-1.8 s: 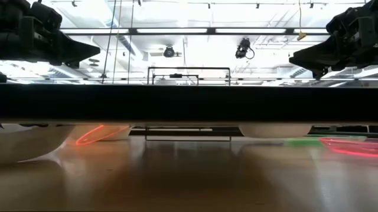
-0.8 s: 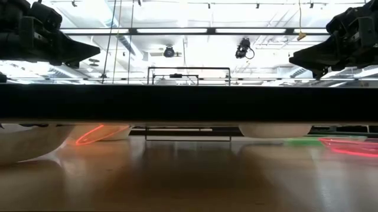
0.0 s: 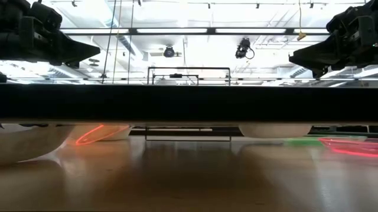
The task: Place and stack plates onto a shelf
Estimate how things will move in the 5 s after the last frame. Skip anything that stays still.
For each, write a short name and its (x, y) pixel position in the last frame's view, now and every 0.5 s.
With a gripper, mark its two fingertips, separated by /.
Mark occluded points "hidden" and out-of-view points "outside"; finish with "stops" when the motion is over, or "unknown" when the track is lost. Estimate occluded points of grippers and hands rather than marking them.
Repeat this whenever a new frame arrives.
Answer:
robot's right gripper: (290, 54)/(286, 59) (290, 53)/(285, 61) (291, 51)/(284, 64) (290, 41)/(284, 64) (286, 42)/(287, 61) (278, 72)/(289, 84) (278, 93)/(290, 101) (280, 109)/(291, 116) (280, 120)/(291, 126) (280, 121)/(288, 126) (283, 123)/(286, 125)

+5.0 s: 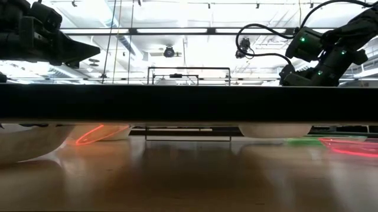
white paper bowl with blue pattern: (275, 125) (280, 127) (277, 127) (275, 123) (276, 106) (278, 57) (278, 21) (266, 7) (248, 1) (237, 6) (243, 13)
green plastic plate: (324, 140) (326, 130) (329, 132) (330, 138) stops
robot's right gripper: (283, 123)/(286, 125) (284, 123)/(285, 124) (283, 123)/(283, 123) (278, 115)/(278, 115) (279, 96)/(279, 96) (273, 67)/(273, 68) (259, 46)/(259, 47) (244, 44)/(244, 44) (216, 38)/(216, 38) (213, 55)/(213, 56) (214, 63)/(214, 64)

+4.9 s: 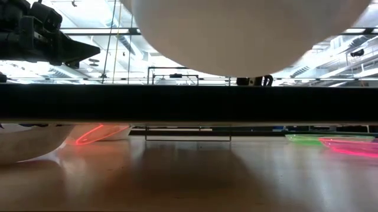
white paper bowl with blue pattern: (243, 13) (242, 12) (241, 11) (240, 11) (232, 27) (225, 40) (222, 42) stops
robot's left gripper: (99, 51)/(99, 51) (99, 51)/(99, 51) (99, 51)/(99, 51) (99, 51)/(99, 51) (99, 51)/(99, 51) (99, 51)/(99, 51) (99, 51)/(99, 51) (100, 49)/(99, 49) (98, 26)/(96, 23) (115, 31)/(111, 24) (141, 40)/(137, 35)
robot's right gripper: (214, 64)/(214, 64) (217, 59)/(217, 60) (210, 57)/(210, 58) (208, 59)/(208, 60) (208, 56)/(208, 61) (208, 51)/(209, 66) (205, 49)/(207, 73) (204, 48)/(205, 74) (207, 13)/(201, 43) (216, 3)/(210, 29) (211, 20)/(208, 42)

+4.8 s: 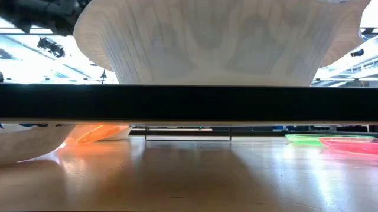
white paper bowl with blue pattern: (221, 42) (221, 42) (220, 43) (218, 47) stops
white paper bowl with blue pattern: (13, 135) (13, 135) (13, 135) (13, 135) (13, 135) (13, 135) (13, 135) (12, 136) (8, 134) (5, 133) (5, 134)
orange plastic plate: (94, 132) (94, 132) (95, 132) (96, 132) (96, 132) (96, 132) (96, 132) (95, 130) (89, 124) (86, 121) (89, 124)
robot's left gripper: (131, 40)/(129, 34) (158, 38)/(152, 33) (155, 77)/(146, 76) (154, 101)/(145, 102) (153, 101)/(145, 102) (158, 96)/(148, 98) (166, 79)/(156, 80) (153, 111)/(142, 112) (150, 117)/(143, 117) (148, 117)/(146, 117) (152, 105)/(151, 105)
robot's right gripper: (212, 15)/(208, 38) (211, 20)/(209, 42) (214, 24)/(211, 46) (215, 27)/(213, 49) stops

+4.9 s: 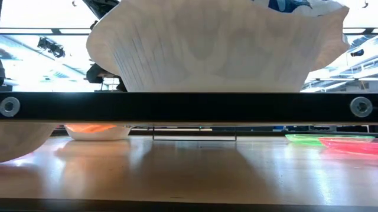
white paper bowl with blue pattern: (217, 49) (218, 52) (219, 54) (219, 54) (219, 53) (219, 52) (220, 52) (232, 51) (251, 55) stops
black metal-framed shelf: (189, 108) (190, 109) (191, 110) (191, 110) (191, 110) (192, 109) (192, 109) (203, 109) (224, 110) stops
robot's left gripper: (151, 109)/(150, 109) (162, 87)/(161, 87) (179, 58)/(179, 58) (186, 66)/(186, 66) (188, 87)/(188, 87) (187, 87)/(187, 87) (187, 87)/(187, 87) (188, 86)/(188, 85) (189, 86)/(189, 85) (188, 86)/(189, 85) (171, 59)/(171, 56)
robot's right gripper: (217, 30)/(214, 51) (217, 24)/(214, 46) outside/(229, 17) outside/(235, 11) (240, 7)/(235, 27) (240, 7)/(235, 27) (240, 7)/(235, 27) (240, 7)/(235, 27) (240, 7)/(235, 27) (240, 7)/(235, 27) (240, 10)/(236, 30)

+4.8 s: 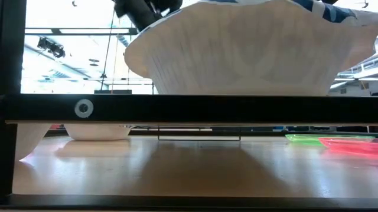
robot's left gripper: (183, 73)/(183, 71) (145, 48)/(143, 44) (105, 65)/(105, 64) (98, 93)/(99, 93) (96, 108)/(101, 108) (90, 119)/(95, 120) (86, 124)/(89, 125) (87, 125)/(88, 125) (87, 125)/(88, 125) (87, 125)/(87, 125) (90, 113)/(90, 113)

